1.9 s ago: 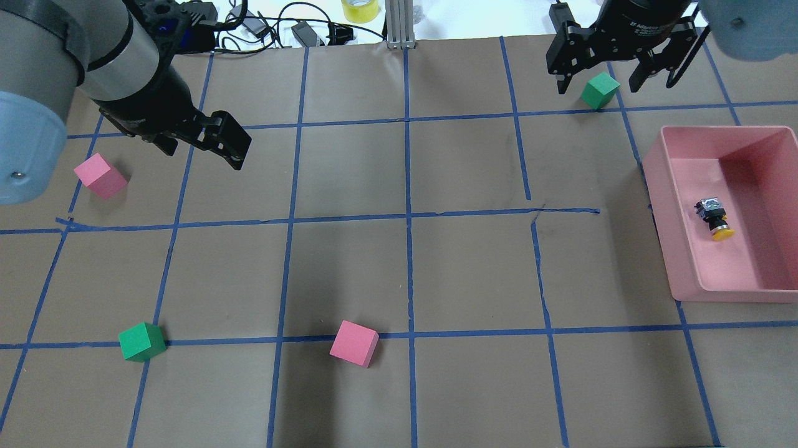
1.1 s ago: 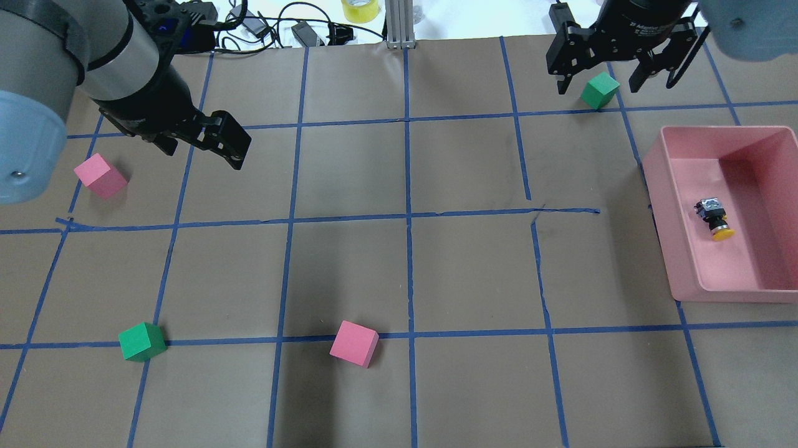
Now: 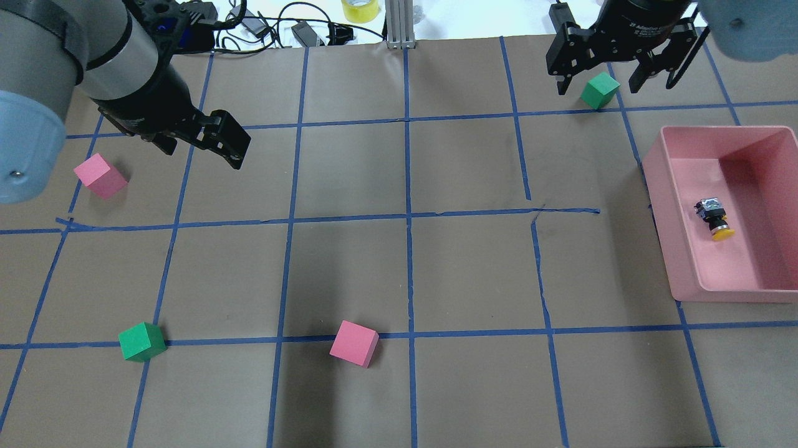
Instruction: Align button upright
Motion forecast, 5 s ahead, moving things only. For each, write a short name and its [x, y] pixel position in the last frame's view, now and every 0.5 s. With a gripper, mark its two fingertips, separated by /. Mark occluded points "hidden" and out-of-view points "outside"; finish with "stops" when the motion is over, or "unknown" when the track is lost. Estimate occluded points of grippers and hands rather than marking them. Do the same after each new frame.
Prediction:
robot's right gripper: [563, 89]/[629, 87] [608, 82]/[673, 83] [690, 106]/[750, 111] [705, 146]/[759, 152] [708, 164]/[760, 166] [711, 170]/[762, 171] [710, 174]/[759, 174] [700, 181]/[744, 178] [697, 184]/[740, 179] [694, 194]/[736, 190] [693, 203]/[734, 199]

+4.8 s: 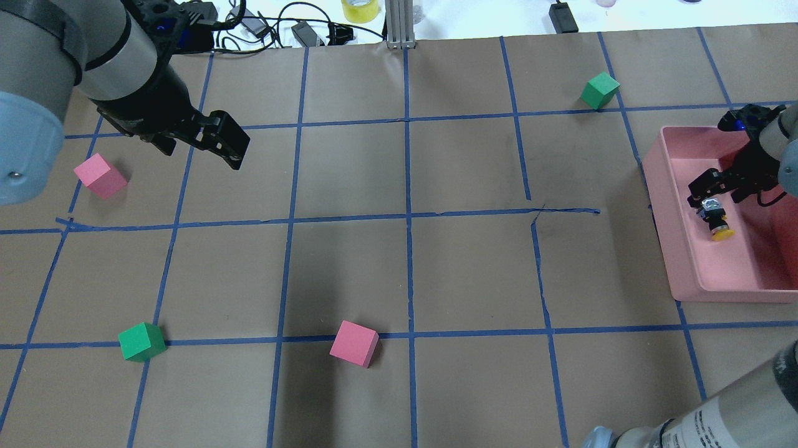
black push button with yellow cap: [714, 218] [714, 218] [719, 217] [734, 206] [717, 164] [658, 137] [510, 153] [410, 187] [396, 206] [397, 214] [398, 221]
robot's right gripper: [693, 201]/[735, 198] [695, 204]/[731, 201] [703, 203]/[721, 202] [715, 192]/[734, 190] [730, 146]/[751, 142] [641, 110]/[663, 106] [492, 135]/[513, 135] [401, 170]/[420, 171] [386, 190]/[405, 190] [388, 205]/[406, 204] [390, 212]/[409, 211]

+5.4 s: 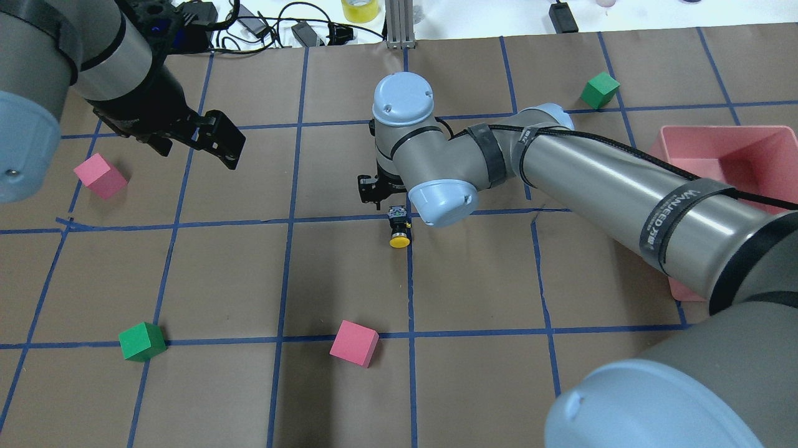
robot's left gripper: [170, 151]/[232, 163] [170, 151]/[233, 163] [170, 152]/[233, 163] [170, 152]/[233, 163] [170, 152]/[233, 163] [170, 152]/[233, 163] [174, 149]/[236, 160] [187, 128]/[247, 139] [245, 142]/[305, 139] [325, 180]/[381, 170] [351, 217]/[401, 207]
robot's right gripper: [383, 206]/[414, 203] [406, 171]/[455, 167] [498, 134]/[558, 128] [529, 109]/[594, 103] [536, 111]/[601, 102] [537, 114]/[602, 105] stops

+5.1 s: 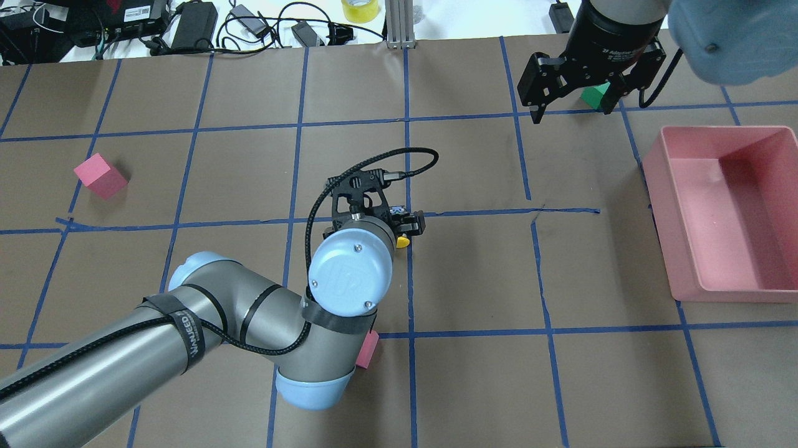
black push button with yellow cap: [399, 227] [399, 227] [399, 227] [399, 227] [399, 227] [399, 212] [399, 188] [400, 184] [403, 192] [406, 201] [408, 210]
robot's left gripper: [353, 225]/[402, 215] [362, 236]/[407, 226] [372, 246]/[412, 239] [381, 246]/[417, 241] [383, 242]/[417, 238] [388, 238]/[408, 236] [385, 209]/[404, 206] [384, 196]/[404, 192] [392, 203]/[412, 196] [399, 217]/[416, 205] [406, 221]/[419, 205]

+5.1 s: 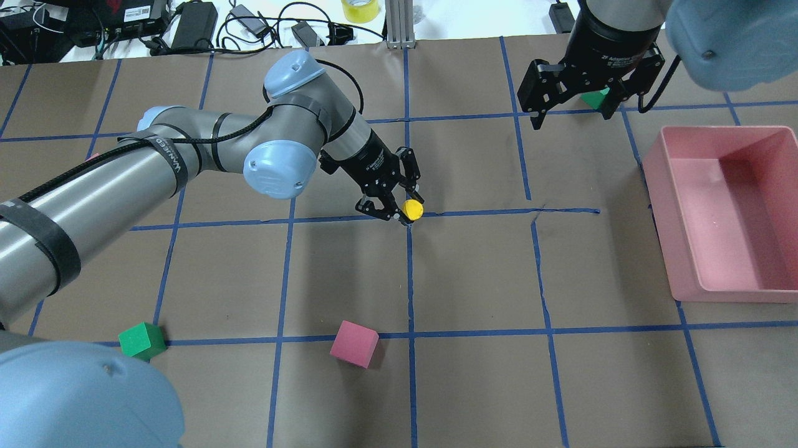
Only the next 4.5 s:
robot's left gripper: [405, 219]/[417, 202] [404, 208]/[413, 191] [406, 204]/[414, 187] [393, 210]/[411, 175] [354, 184]/[384, 146] [281, 169]/[335, 151] [241, 155]/[303, 151] [235, 154]/[297, 155] [232, 152]/[295, 156] [239, 170]/[298, 175]

